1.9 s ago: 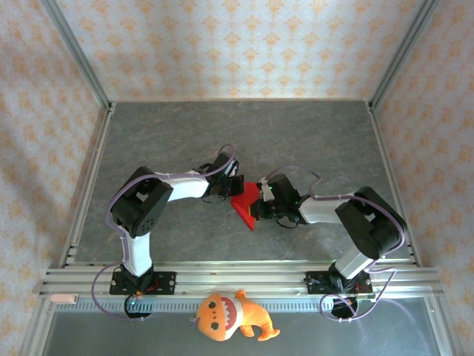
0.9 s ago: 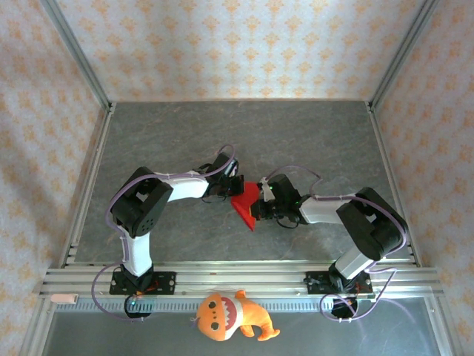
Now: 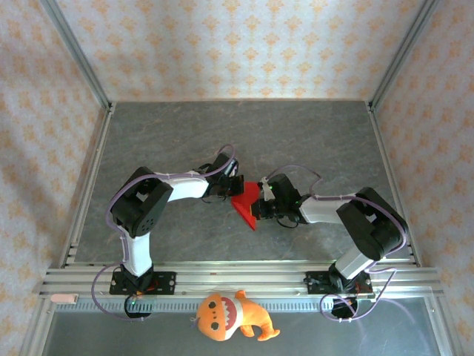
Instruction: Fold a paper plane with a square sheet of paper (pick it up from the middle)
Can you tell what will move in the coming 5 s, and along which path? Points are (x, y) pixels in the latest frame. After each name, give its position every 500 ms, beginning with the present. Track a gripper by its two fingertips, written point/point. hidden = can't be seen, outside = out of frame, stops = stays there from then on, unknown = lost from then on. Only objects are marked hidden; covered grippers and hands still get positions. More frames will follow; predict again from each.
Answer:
robot's left gripper: (241, 189)/(241, 189) (241, 189)/(241, 189) (238, 182)/(242, 181) (239, 197)/(239, 197) (246, 204)/(247, 204) (242, 210)/(242, 210) (246, 206)/(246, 206) (243, 210)/(243, 210) stops
robot's right gripper: (251, 210)/(252, 210) (252, 211)/(252, 211) (252, 211)/(252, 211) (252, 211)/(252, 211) (252, 211)/(252, 210) (252, 210)/(252, 210) (252, 210)/(252, 210) (248, 206)/(254, 206) (244, 213)/(244, 213) (244, 214)/(244, 214) (247, 221)/(247, 221)

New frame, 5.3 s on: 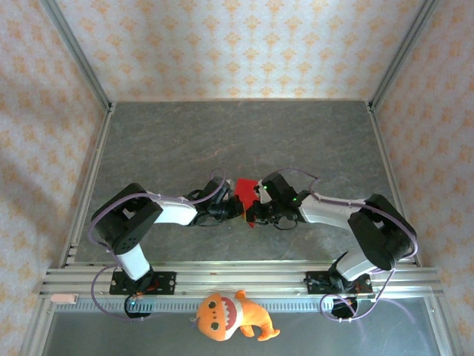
robot's left gripper: (243, 210)/(243, 210) (243, 210)/(243, 210) (243, 210)/(243, 210) (243, 210)/(243, 210) (243, 210)/(243, 210) (242, 210)/(242, 210) (241, 209)/(242, 209) (241, 209)/(241, 209) (242, 207)/(242, 207) (234, 203)/(234, 203) (243, 203)/(243, 203)
robot's right gripper: (246, 220)/(246, 220) (248, 223)/(248, 223) (249, 224)/(249, 224) (248, 225)/(248, 225) (256, 232)/(256, 232) (246, 221)/(247, 221) (251, 222)/(251, 222) stops

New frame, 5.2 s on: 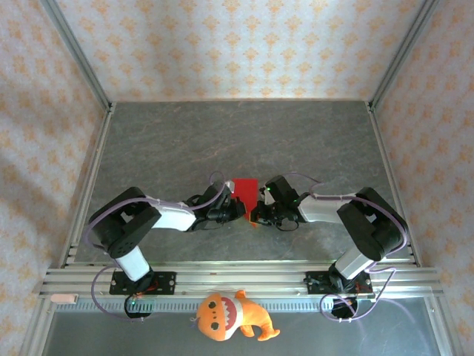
red folded paper: (245, 198) (245, 197) (245, 197) (245, 197) (246, 197) (246, 197) (246, 197) (241, 200) (238, 201) stops
robot's left gripper: (245, 209)/(245, 209) (235, 200)/(235, 200) (229, 192)/(230, 192) (238, 201)/(238, 201) (240, 200)/(240, 200) (240, 200)/(240, 200) (240, 200)/(240, 200) (236, 201)/(236, 201) (223, 197)/(231, 193) (219, 203)/(227, 197) (218, 203)/(228, 196)
robot's right gripper: (251, 220)/(251, 220) (251, 220)/(251, 220) (252, 220)/(253, 220) (253, 220)/(253, 220) (243, 213)/(243, 213) (254, 223)/(255, 223) (244, 211)/(244, 211) (262, 225)/(262, 225) (254, 201)/(262, 203) (247, 203)/(250, 203) (247, 204)/(247, 204)

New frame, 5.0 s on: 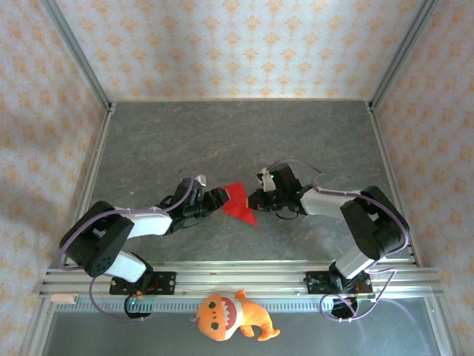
red folded paper: (236, 202) (238, 201) (240, 201) (242, 200) (242, 200) (243, 200) (244, 201) (245, 201) (245, 198) stops
robot's left gripper: (218, 203)/(228, 196) (222, 199)/(233, 191) (223, 198)/(234, 190) (227, 198)/(234, 192) (224, 199)/(234, 191) (231, 199)/(236, 194) (235, 197)/(238, 194) (237, 191)/(237, 190) (238, 188)/(239, 187) stops
robot's right gripper: (247, 204)/(247, 204) (252, 202)/(252, 202) (252, 202)/(253, 202) (253, 201)/(253, 201) (254, 200)/(254, 200) (254, 200)/(254, 200) (257, 201)/(257, 201) (271, 193)/(277, 194) (255, 213)/(262, 209) stops

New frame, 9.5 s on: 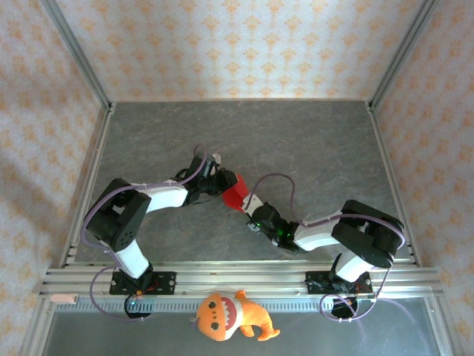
robot's left gripper: (234, 182)/(237, 180) (232, 183)/(238, 179) (215, 177)/(227, 168) (214, 180)/(225, 171) (219, 186)/(230, 176) (222, 187)/(232, 177) (225, 183)/(232, 177) (228, 181)/(229, 179) stops

